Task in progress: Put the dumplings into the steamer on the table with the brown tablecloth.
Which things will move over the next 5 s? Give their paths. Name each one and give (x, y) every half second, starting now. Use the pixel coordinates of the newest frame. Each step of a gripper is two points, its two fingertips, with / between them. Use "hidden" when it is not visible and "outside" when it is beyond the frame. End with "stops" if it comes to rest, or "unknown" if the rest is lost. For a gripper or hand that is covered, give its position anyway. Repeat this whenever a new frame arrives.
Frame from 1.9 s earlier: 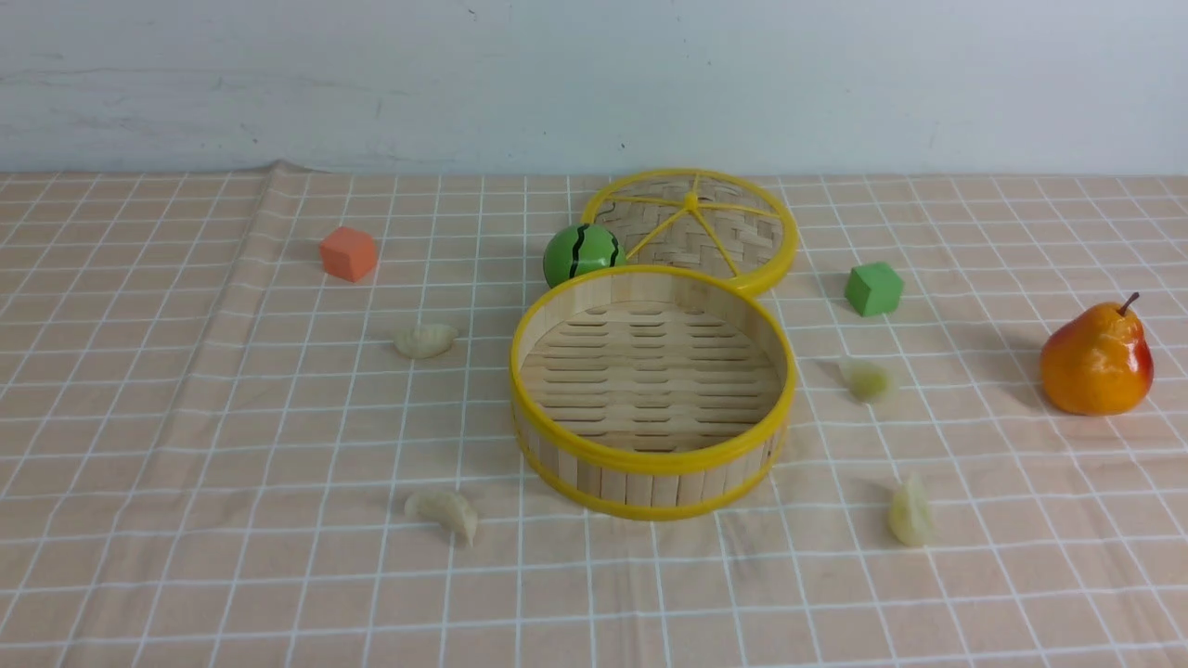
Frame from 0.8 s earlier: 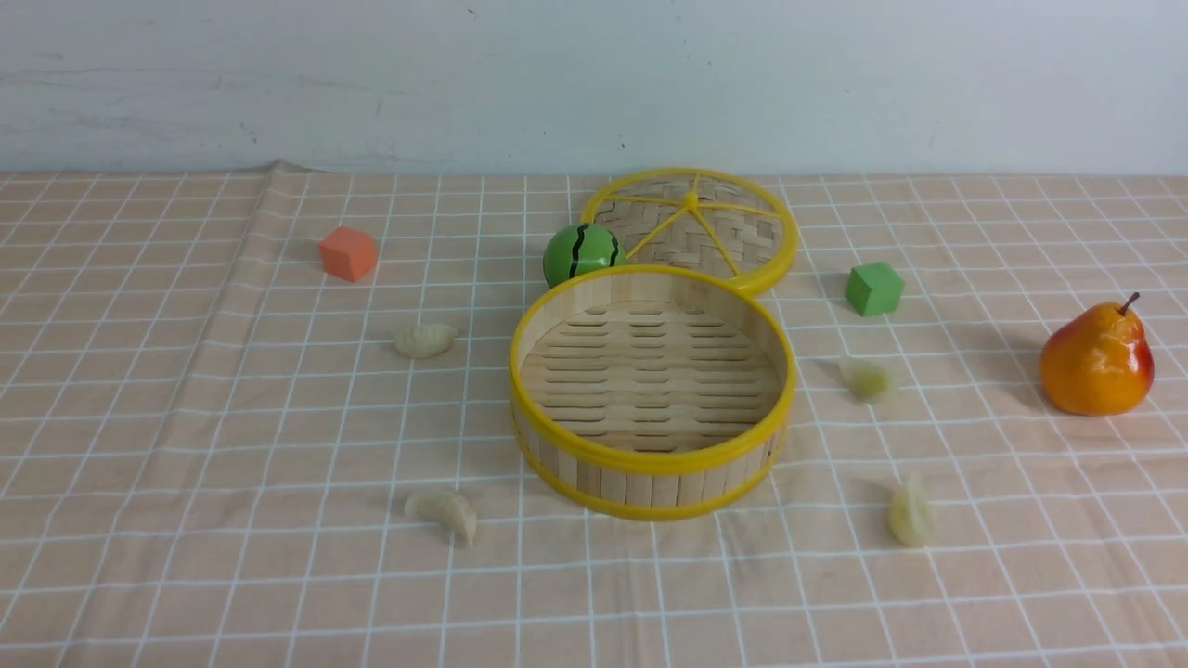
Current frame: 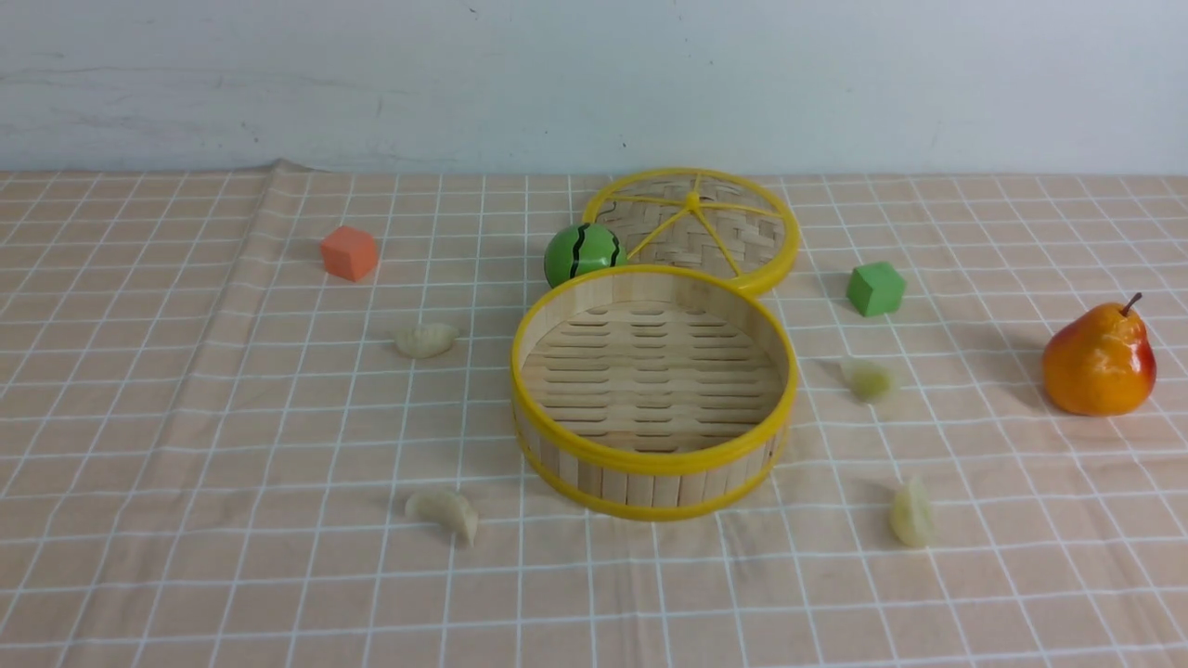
white dumpling: (425, 340) (425, 340) (425, 340) (425, 340) (425, 337) (425, 335) (425, 332) (451, 319) (498, 294) (546, 269) (592, 341)
robot's left gripper: outside (64, 190)/(64, 190) (348, 336)/(348, 336) (415, 299)/(482, 273) (400, 352)/(446, 321) (427, 331)/(427, 331) (423, 322)/(423, 322) (423, 342)/(426, 341) (402, 346)/(452, 340) (541, 263)/(566, 263) (579, 347)/(626, 342)
robot's right gripper: outside outside (1177, 613)/(1178, 613) (1133, 608)/(1135, 608) (1124, 600)/(1128, 599) (1110, 595)/(1115, 594) (1108, 591)/(1115, 590) (1107, 591)/(1116, 589) stops

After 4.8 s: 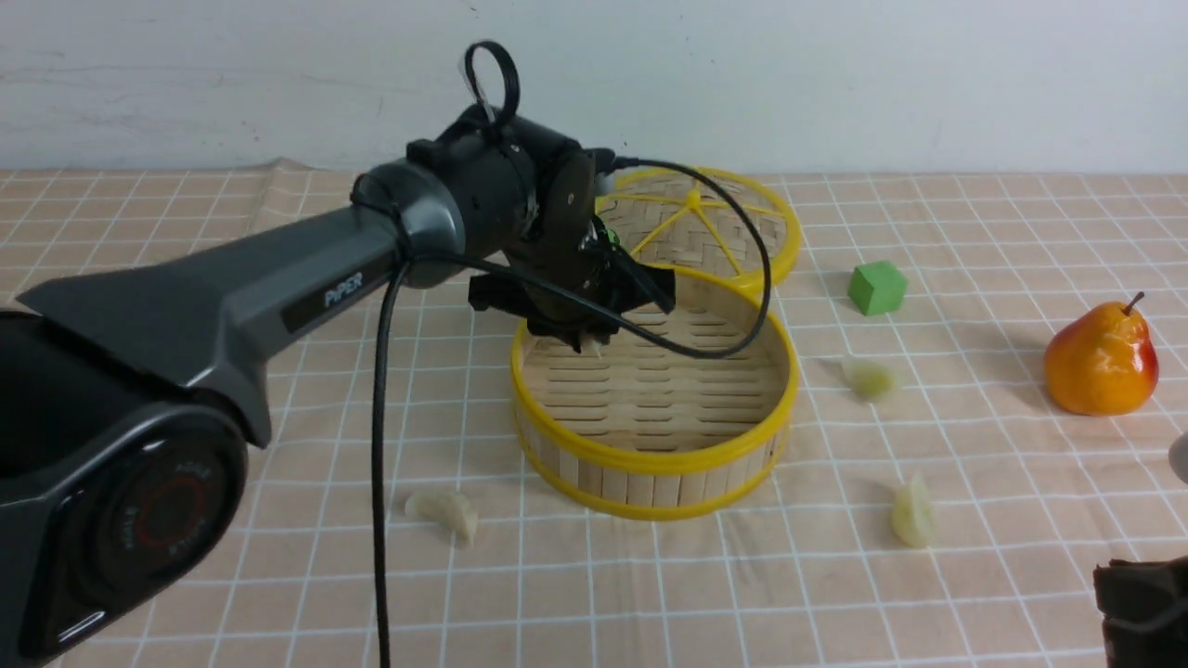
white dumpling: (444, 514) (444, 514) (444, 514) hidden hidden (582, 375) (596, 425) stops
pale green dumpling: (867, 379) (867, 379) (867, 379) (867, 379) (867, 379) (867, 379) (867, 379) (867, 379) (867, 379) (867, 379) (885, 327)
robot's left gripper: (588, 333)/(612, 332) (505, 315)/(573, 318) (424, 459)/(481, 455) (434, 516)/(479, 510) (442, 426)/(469, 423) (577, 384)/(603, 386) (570, 414)/(624, 424) (538, 304)/(590, 313) (227, 345)/(246, 350) (56, 621)/(76, 625) (92, 576)/(113, 581)
robot's right gripper: (1101, 588)/(1113, 586) (1096, 590)/(1108, 588) (1090, 593)/(1103, 591) (1086, 593)/(1100, 591) (1085, 593)/(1100, 591) (1085, 592)/(1101, 591) (1083, 591)/(1102, 589) (1083, 596)/(1101, 594) (959, 450)/(1016, 434) (851, 346)/(899, 332) (874, 372)/(904, 362)

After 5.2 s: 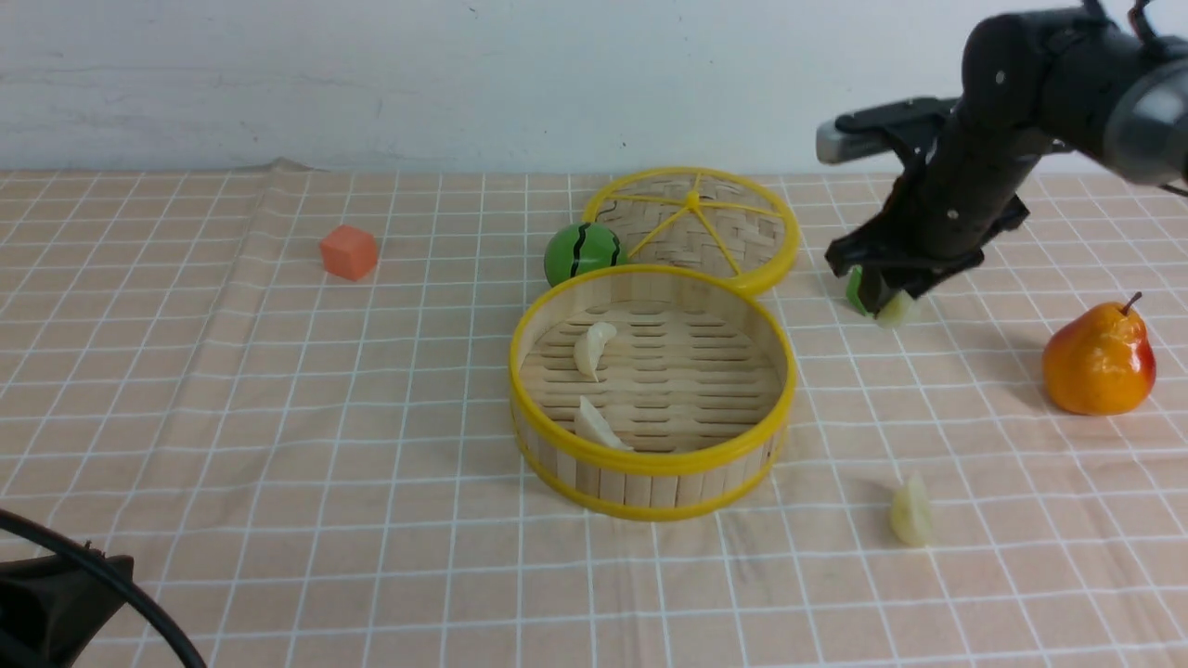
pale green dumpling: (893, 306) (676, 354) stops
pale green dumpling: (910, 514) (910, 514) (910, 514) (911, 517) (871, 424) (753, 331) (672, 409) stops
robot's left gripper: (95, 571)/(117, 576) (98, 576)/(123, 581) (101, 593)/(126, 597) (119, 590)/(145, 594) (119, 591)/(146, 595) (114, 586)/(142, 590) (107, 590)/(139, 595) (105, 591)/(140, 596) (103, 592)/(139, 597) stops
robot's right gripper: (863, 302)/(895, 293) (657, 347)/(685, 336) (760, 208)/(834, 191) (894, 494)/(964, 478) (887, 468)/(922, 461) (671, 359)/(698, 346) (685, 233)/(747, 192) outside outside outside outside

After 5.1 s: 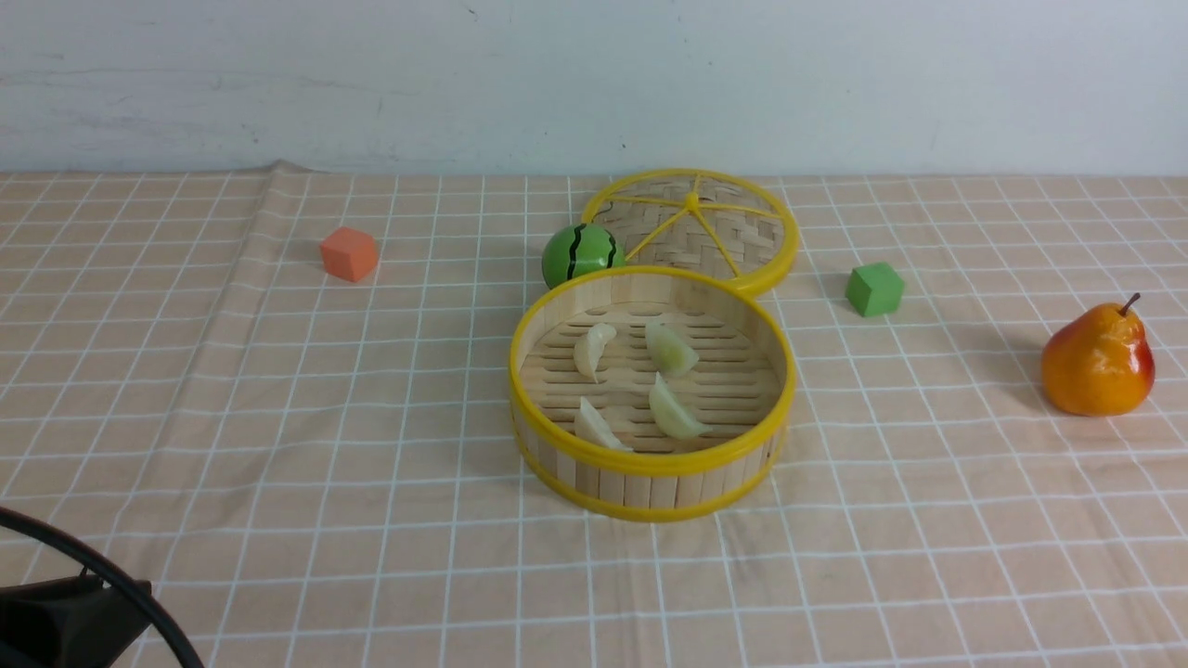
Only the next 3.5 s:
robot's left gripper: (94, 597)/(138, 603) (92, 596)/(139, 602) (92, 596)/(139, 603) (39, 605)/(57, 609) outside outside stops

